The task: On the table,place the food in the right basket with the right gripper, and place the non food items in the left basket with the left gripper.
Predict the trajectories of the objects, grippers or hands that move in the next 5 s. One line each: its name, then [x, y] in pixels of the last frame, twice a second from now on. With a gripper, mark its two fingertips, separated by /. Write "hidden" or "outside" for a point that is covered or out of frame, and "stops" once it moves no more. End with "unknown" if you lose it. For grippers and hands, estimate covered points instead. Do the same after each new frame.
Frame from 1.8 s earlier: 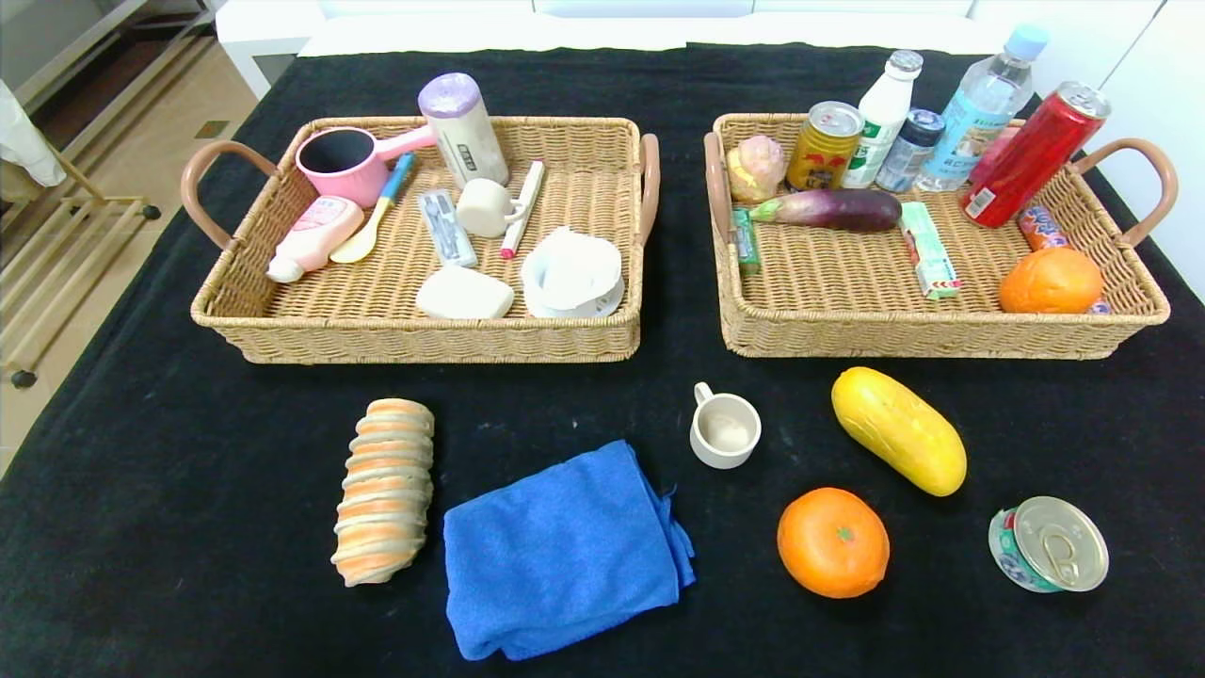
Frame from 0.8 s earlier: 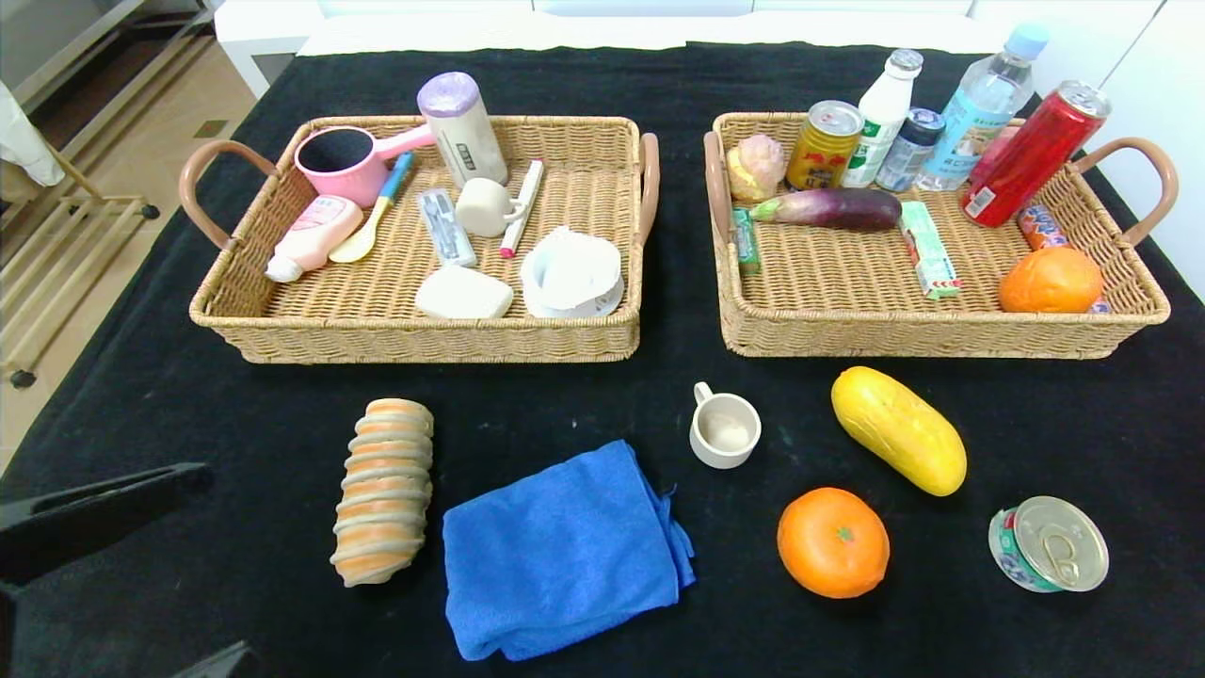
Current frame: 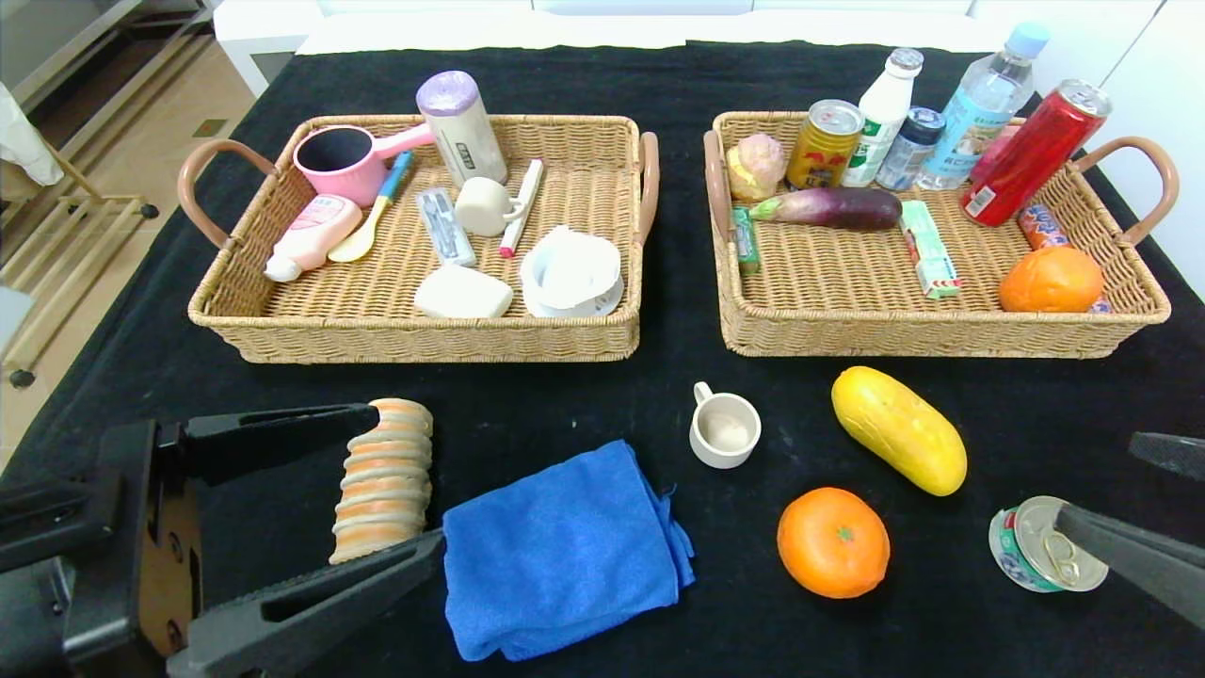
robot's left gripper: [381, 419]/[445, 546] [361, 413]/[423, 548] [338, 411]/[395, 558] [327, 411]/[382, 562] [325, 413]/[380, 566] [323, 413]/[378, 567] [323, 418]/[377, 574] [319, 418]/[373, 576] stops
robot's right gripper: [1071, 531]/[1131, 453] [1029, 525]/[1102, 455] [1013, 447]/[1109, 417] [1024, 482]/[1138, 480] [1016, 505]/[1134, 512] [998, 526]/[1113, 541] [987, 535]/[1104, 556] [983, 546]/[1099, 566] [984, 552]/[1094, 570] [998, 559]/[1075, 571] [997, 565]/[1074, 578]

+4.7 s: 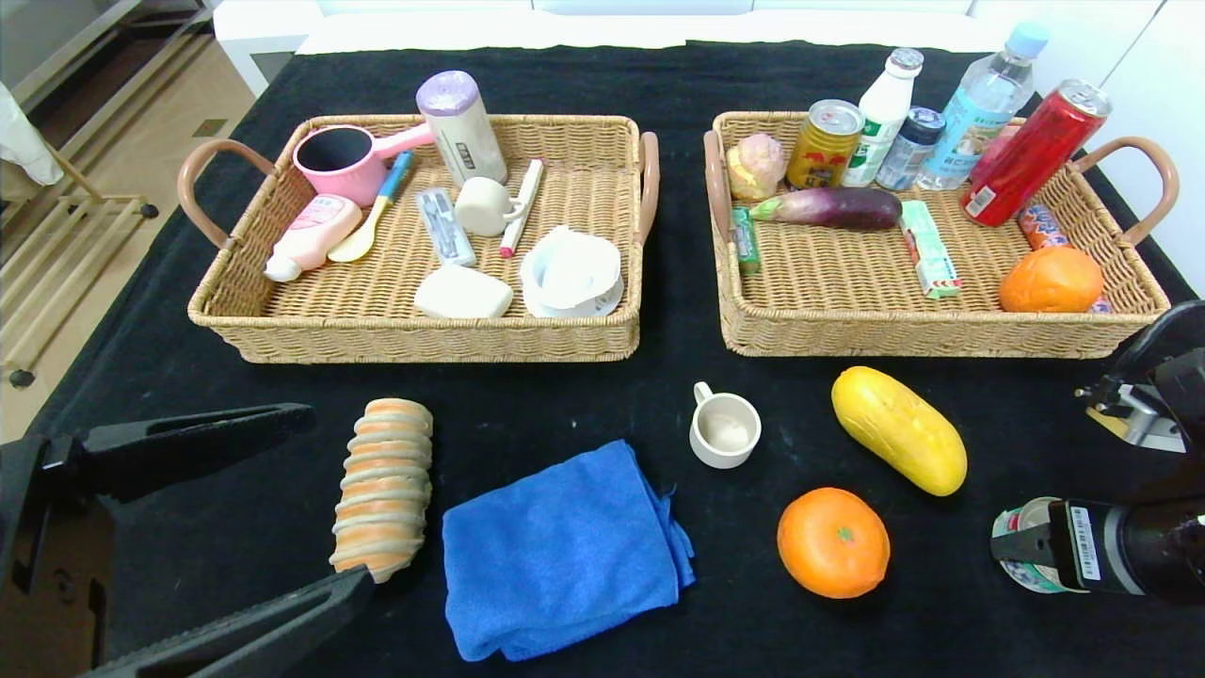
short tin can with teal label: [1051, 544] [1051, 544] [1065, 534] [1079, 518] [1056, 428] [1023, 322] [995, 247] [978, 230] [956, 252] [924, 289] [928, 292]
robot's left gripper: [318, 420]/[371, 582] [319, 422]/[373, 586] [321, 426]/[376, 592] [316, 424]/[371, 595] [293, 423]/[343, 610] stops
robot's right gripper: [998, 564]/[1075, 576] [997, 567]/[1075, 580] [1005, 566]/[1082, 577] [1031, 536]/[1108, 545] [1007, 446]/[1080, 451] [977, 336]/[1047, 346] [941, 247]/[1006, 258] [935, 233]/[996, 244] [923, 242]/[997, 255] [919, 241]/[1004, 255] [924, 299]/[1019, 298]

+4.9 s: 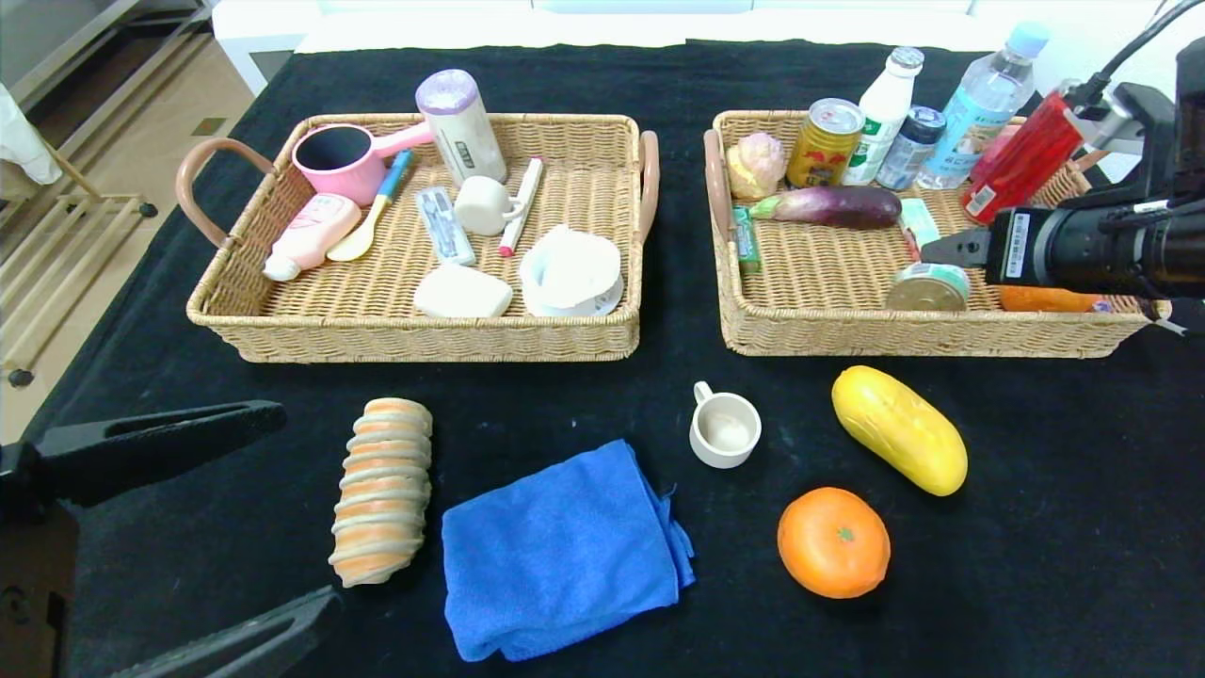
yellow mango: [898, 431] [898, 431] [898, 431] [898, 431] [898, 431] [896, 431] [892, 431] [892, 431] [925, 435] [961, 439] [996, 443]
robot's left gripper: [289, 418]/[339, 603] [295, 425]/[344, 612] [299, 431]/[348, 619] [302, 435]/[349, 630] [303, 435]/[349, 630] [302, 435]/[349, 630] [302, 435]/[349, 630] [301, 434]/[348, 630] [309, 439]/[357, 632] stops
robot's right gripper: [924, 266]/[1018, 272] [918, 395]/[1017, 368] [882, 451]/[979, 411] [860, 455]/[954, 419] [847, 452]/[939, 418] [839, 454]/[930, 421] [859, 448]/[912, 429] [860, 450]/[912, 432] [862, 454]/[912, 435] [900, 455]/[953, 435] [963, 462]/[1019, 440]

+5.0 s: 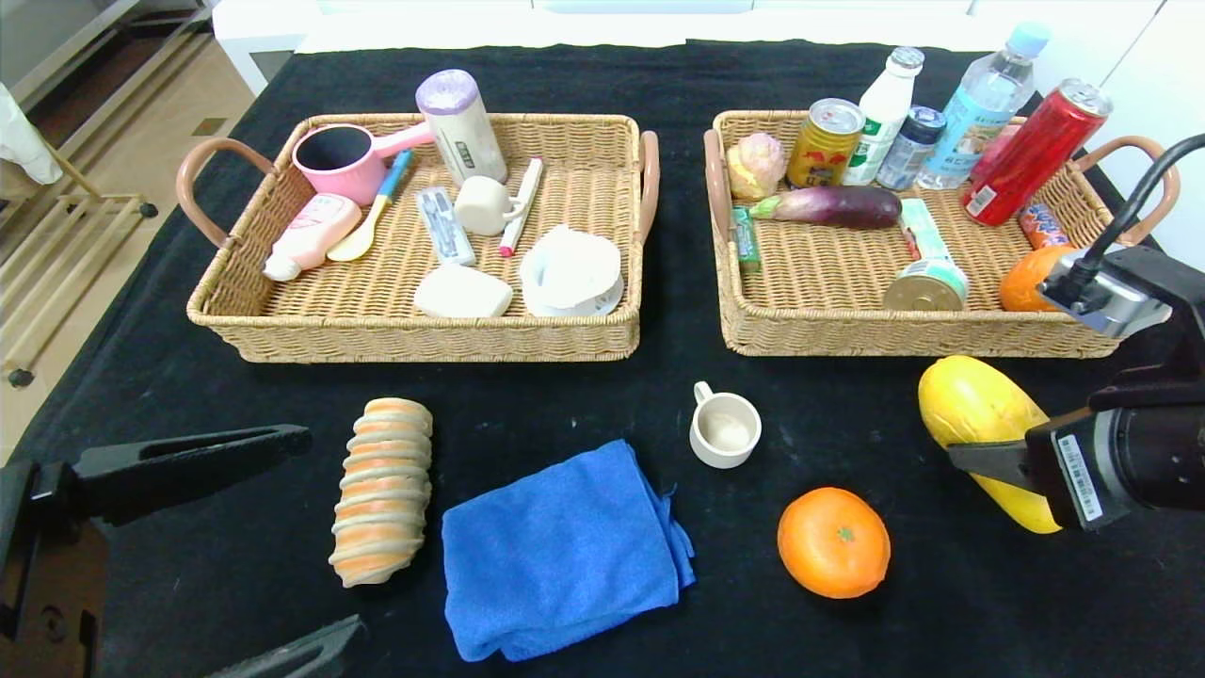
yellow mango: [996, 443] [979, 363] [962, 284] [944, 217] [922, 200] [876, 236] [849, 256] stops
robot's right gripper: [963, 462]/[1019, 440] [955, 372]/[1014, 360] [932, 261]/[990, 260] [903, 220]/[959, 223] [881, 209]/[934, 213] [867, 213]/[929, 218] [855, 217]/[939, 223] [862, 260]/[962, 261] [863, 367]/[973, 367] [834, 474]/[946, 457] [804, 541]/[916, 507]

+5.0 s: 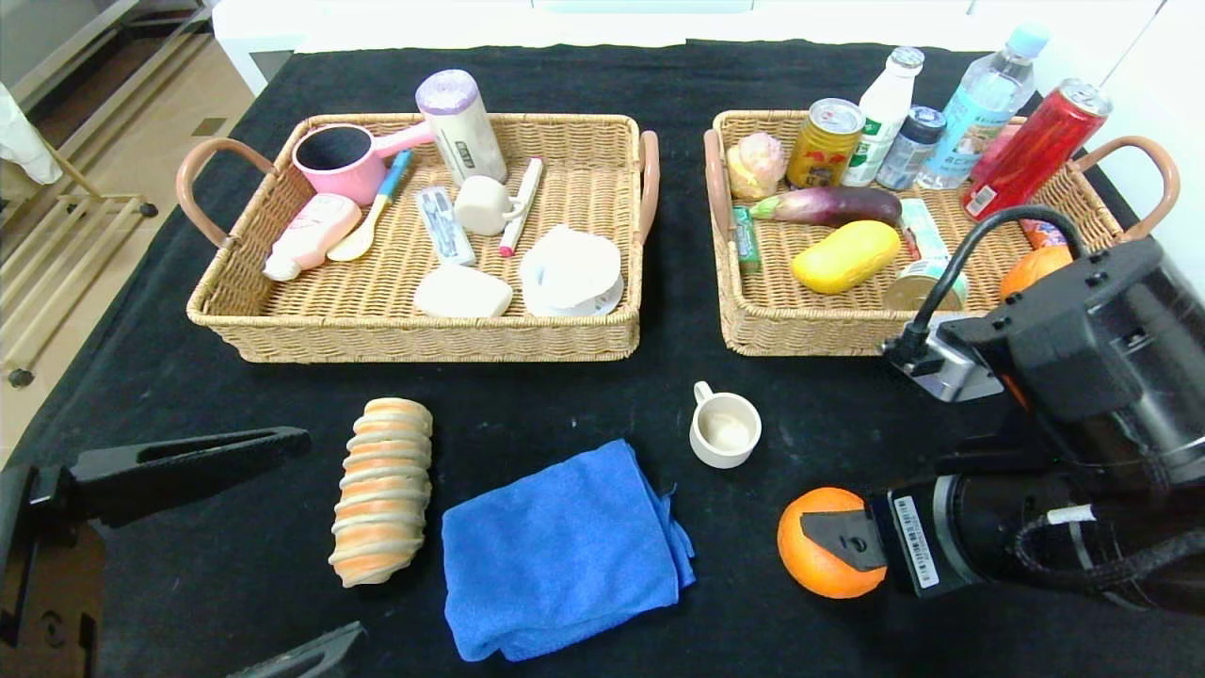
orange: [832, 542] [832, 542] [832, 542] [832, 542] [832, 542] [832, 542] [832, 542] [835, 539] [850, 463] [862, 363] [848, 249]
robot's right gripper: [804, 541]/[916, 507] [771, 555]/[884, 515] [773, 559]/[886, 521] [769, 566]/[880, 528] [768, 571]/[873, 534] [782, 567]/[861, 540] [783, 568]/[861, 540] [784, 566]/[863, 538] [801, 493]/[885, 474] [807, 361]/[893, 358] [788, 254]/[868, 253]

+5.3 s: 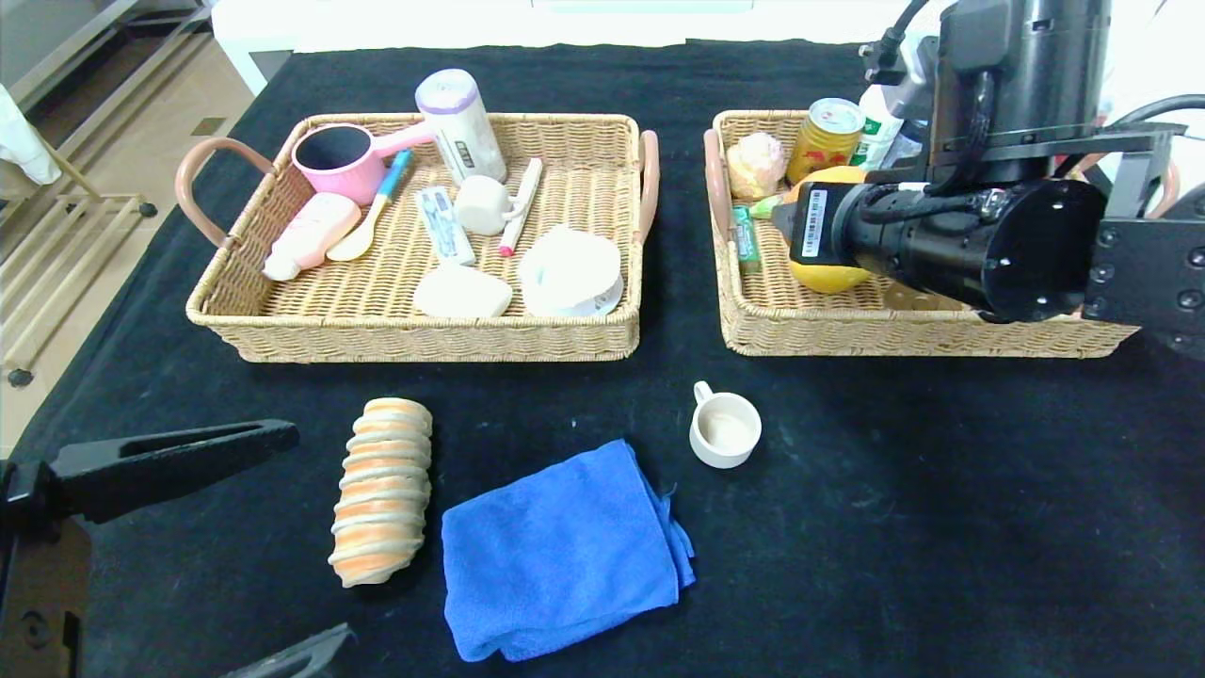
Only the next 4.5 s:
yellow mango: [845, 256] [845, 256] hidden hidden [870, 241] stops
orange: [832, 213] [817, 228] [781, 284] [785, 248] [781, 239] stops
robot's left gripper: [302, 437]/[354, 638] [303, 439]/[355, 640] [303, 439]/[355, 640] [308, 441]/[360, 640] [316, 434]/[372, 620] [300, 439]/[374, 586] [270, 459]/[351, 587] [249, 455]/[341, 557] [272, 452]/[377, 517] [387, 442]/[494, 493]
robot's right gripper: [774, 219]/[851, 222] [769, 230]/[842, 232] [760, 236]/[850, 238] [762, 238]/[863, 235] [767, 346]/[867, 317] [862, 496]/[898, 398] [925, 571]/[939, 449] [959, 609]/[967, 475] [970, 580]/[984, 458] [972, 573]/[987, 453]

